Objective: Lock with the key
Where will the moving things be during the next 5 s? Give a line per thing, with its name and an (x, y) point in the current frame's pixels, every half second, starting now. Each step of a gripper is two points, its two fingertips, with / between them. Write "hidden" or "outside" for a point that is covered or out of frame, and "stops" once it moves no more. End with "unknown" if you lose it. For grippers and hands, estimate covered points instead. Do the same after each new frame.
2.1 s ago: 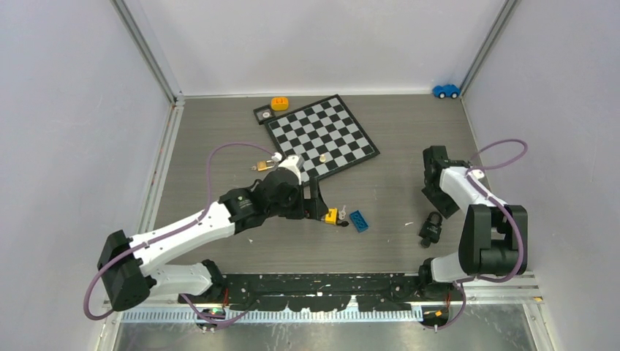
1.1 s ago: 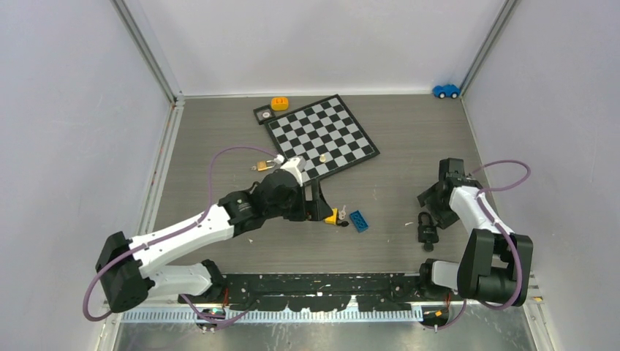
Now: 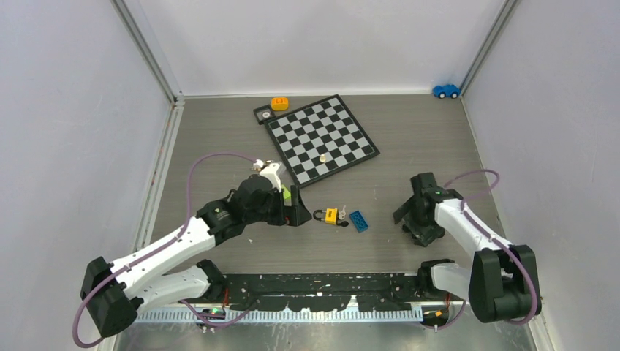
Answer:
black padlock with key: (422, 231) (424, 229) (423, 224) (421, 218) (401, 198) (330, 204) (298, 202) (294, 195) (294, 197) (297, 213) (299, 224)
robot's left gripper: (286, 213)/(310, 215) (286, 214)/(309, 216) (287, 217)/(310, 219) (286, 216)/(309, 218) (273, 195)/(297, 194) (250, 175)/(272, 175) (274, 191)/(288, 193) (288, 197)/(293, 197) (291, 197)/(292, 197) (294, 206)/(295, 207) (298, 218)/(298, 219)
robot's right gripper: (399, 225)/(417, 243) (404, 218)/(421, 238) (411, 216)/(424, 237) (418, 218)/(425, 231) (387, 184)/(400, 196) (302, 213)/(316, 202) (295, 217)/(307, 201) (288, 211)/(301, 196) (291, 213)/(304, 197) (312, 211)/(326, 187) (307, 225)/(310, 197)

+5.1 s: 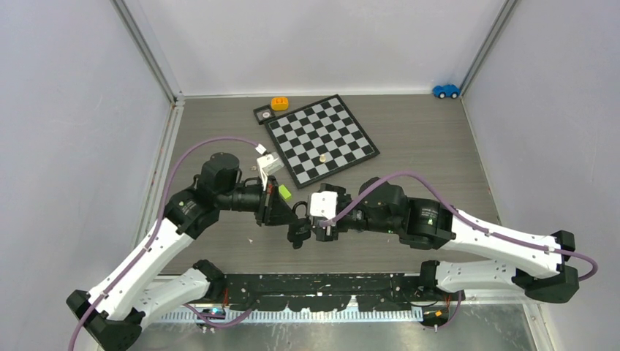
black padlock with key: (299, 225) (293, 231) (292, 232) (291, 228) (297, 216) (285, 172) (282, 159) (274, 161) (276, 156) (279, 162) (283, 169)
robot's left gripper: (297, 218)/(298, 219) (291, 225)/(292, 227) (291, 226)/(291, 227) (290, 226)/(290, 228) (268, 184)/(284, 211) (259, 151)/(275, 173) (263, 133)/(272, 151) (270, 133)/(271, 147) (272, 134)/(273, 144) (276, 134)/(276, 142) (279, 135)/(279, 141)
robot's right gripper: (307, 225)/(309, 198) (300, 221)/(300, 198) (296, 224)/(295, 204) (292, 221)/(292, 219) (308, 215)/(308, 213) (301, 162)/(302, 161) (301, 154)/(300, 153) (289, 158)/(289, 157) (294, 151)/(294, 150) (287, 155)/(287, 154) (292, 155)/(292, 155)

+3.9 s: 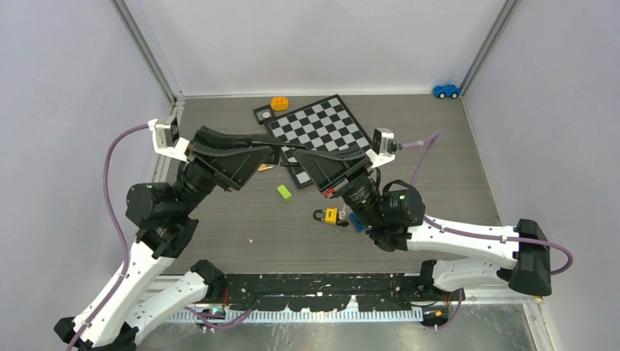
black padlock with key: (275, 155) (279, 162) (282, 168) (286, 175) (289, 179) (290, 179) stops
robot's left gripper: (271, 134)/(272, 144) (275, 133)/(275, 142) (278, 135)/(278, 141) (291, 144)/(291, 150) (289, 160)/(291, 165) (286, 170)/(291, 173) (283, 172)/(288, 176) (280, 154)/(286, 158) (280, 148)/(286, 152) (279, 148)/(286, 152) (276, 144)/(282, 147)
robot's right gripper: (295, 151)/(295, 150) (287, 155)/(287, 154) (292, 155)/(292, 155) (294, 166)/(300, 154) (342, 160)/(369, 161) (372, 187)/(402, 192) (349, 188)/(374, 194) (313, 172)/(331, 174) (298, 168)/(310, 167) (297, 164)/(307, 164) (293, 164)/(301, 164)

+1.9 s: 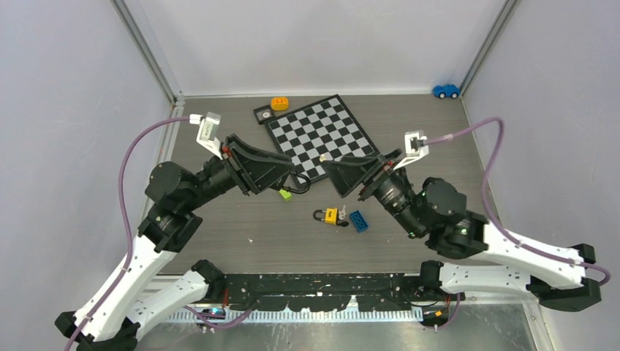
robot's left gripper: (290, 157)/(292, 162) (287, 167)/(292, 171) (282, 172)/(287, 176) (281, 159)/(286, 163) (280, 149)/(286, 153) (280, 148)/(286, 152) (277, 145)/(284, 149) (272, 143)/(279, 146) stops
robot's right gripper: (323, 161)/(342, 157) (371, 179)/(402, 183) (362, 189)/(390, 194) (324, 169)/(343, 174) (302, 167)/(315, 166) (299, 164)/(309, 164) (294, 165)/(304, 165) (289, 165)/(297, 165) (287, 163)/(290, 163) stops

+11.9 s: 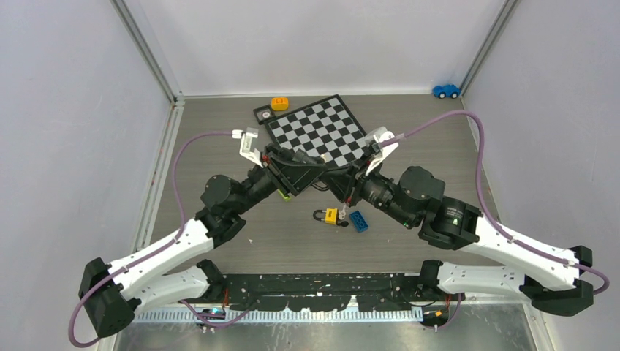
black padlock with key: (312, 177) (338, 170) (355, 165) (341, 169) (329, 172) (324, 172) (320, 173) (326, 178) (328, 185) (325, 189) (323, 192)
robot's left gripper: (326, 163)/(329, 168) (339, 199)/(341, 207) (338, 201)/(340, 215) (331, 190)/(333, 208) (332, 187)/(332, 199) (333, 184)/(334, 191) (333, 181)/(333, 188) (338, 182)/(338, 189) (329, 196)/(332, 203) (323, 201)/(326, 209) (323, 202)/(327, 209)
robot's right gripper: (322, 171)/(325, 168) (355, 143)/(358, 141) (364, 137)/(366, 136) (344, 143)/(346, 142) (335, 143)/(336, 142) (334, 140)/(335, 140) (328, 142)/(328, 142) (331, 144)/(335, 144) (350, 154)/(370, 148) (333, 189)/(351, 180) (339, 185)/(353, 177)

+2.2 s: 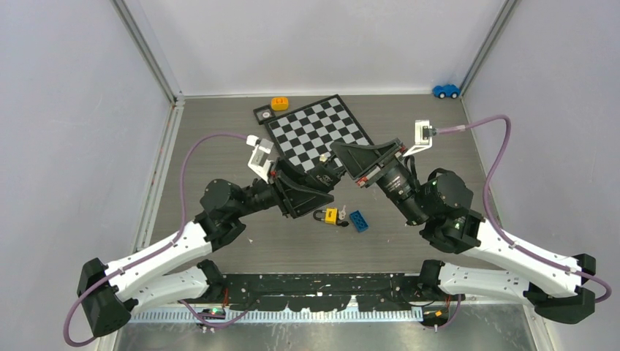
black padlock with key: (327, 172) (323, 172) (322, 175) (328, 180) (327, 186) (324, 190) stops
robot's left gripper: (333, 186)/(333, 196) (333, 182)/(333, 190) (333, 181)/(333, 188) (337, 186)/(339, 193) (324, 199)/(328, 206) stops
robot's right gripper: (334, 142)/(335, 142) (334, 140)/(334, 140) (328, 143)/(328, 143) (334, 147)/(346, 144) (344, 163)/(366, 156) (336, 189)/(353, 180) (337, 182)/(352, 174) (337, 181)/(343, 177) (335, 182)/(339, 180) stops

